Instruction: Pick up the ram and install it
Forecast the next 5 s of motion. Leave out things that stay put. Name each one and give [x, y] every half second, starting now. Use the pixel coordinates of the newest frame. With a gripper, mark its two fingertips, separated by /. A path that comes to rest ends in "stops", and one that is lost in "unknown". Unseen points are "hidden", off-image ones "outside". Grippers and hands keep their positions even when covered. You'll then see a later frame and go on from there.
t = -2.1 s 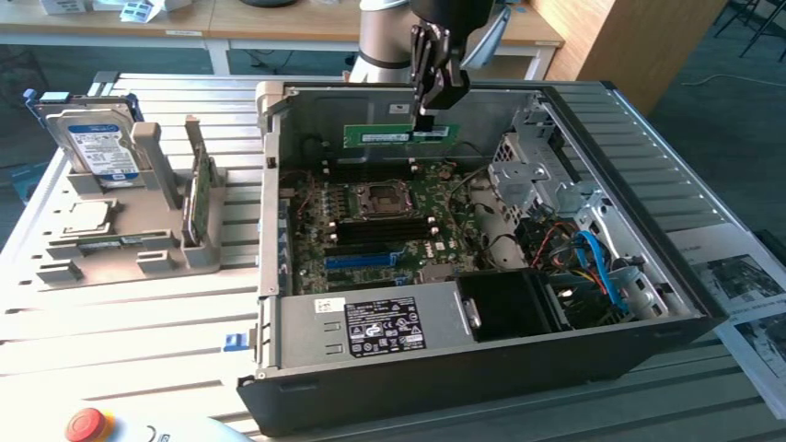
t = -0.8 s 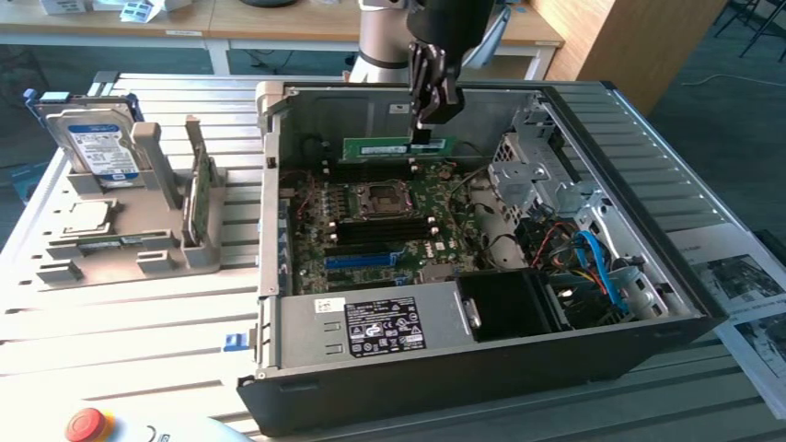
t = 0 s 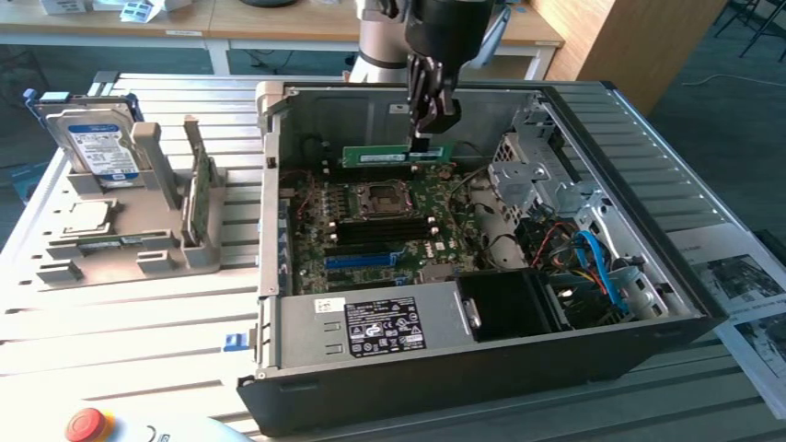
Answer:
green RAM stick: [397, 156] [396, 160] [396, 164] [395, 168] [394, 172] [393, 177] [392, 180] [392, 184] stops
gripper: [414, 150]/[415, 151] [413, 154]/[414, 155] [413, 158]/[413, 159] [411, 163]/[412, 164] [410, 167]/[410, 168] [409, 172]/[409, 173] [408, 176]/[408, 177] stops

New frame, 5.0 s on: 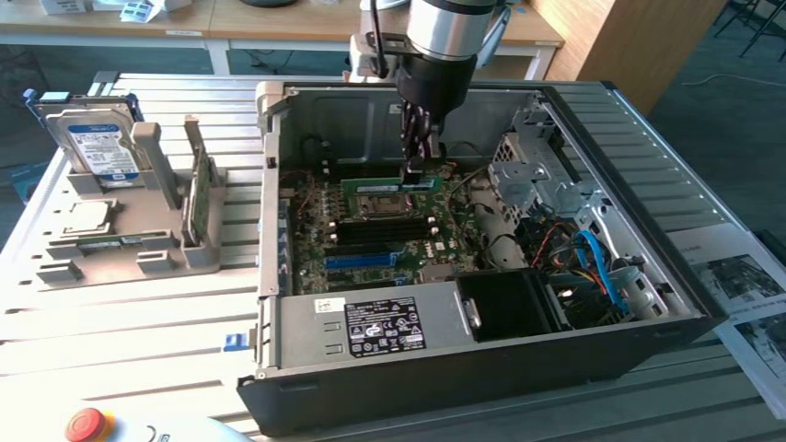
green RAM stick: [392, 188] [392, 189] [392, 190] [392, 192] [392, 194] [391, 198] stops
gripper: [407, 182]/[407, 183] [407, 182]/[407, 183] [407, 184]/[407, 185] [407, 186]/[408, 187] [407, 189]/[407, 190] [406, 193]/[406, 194] stops

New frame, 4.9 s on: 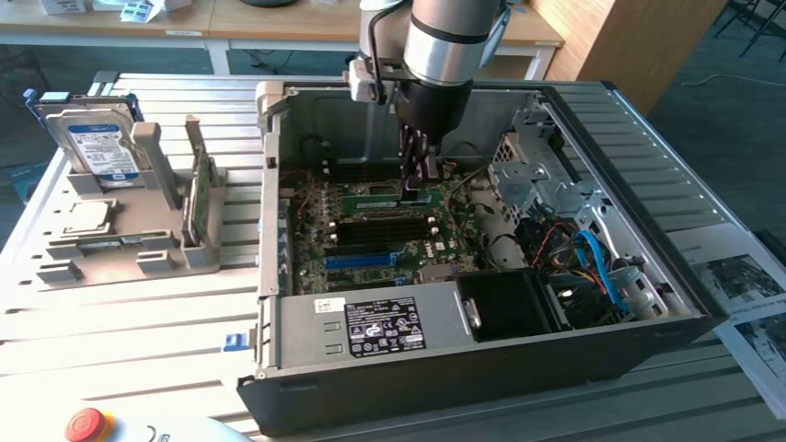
green RAM stick: [391, 204] [391, 205] [389, 208] [388, 211] [387, 215] [386, 218] stops
gripper: [405, 198]/[406, 199] [405, 200]/[405, 201] [404, 203]/[405, 204] [404, 206]/[404, 207] [403, 209]/[403, 210] [401, 212]/[402, 213] stops

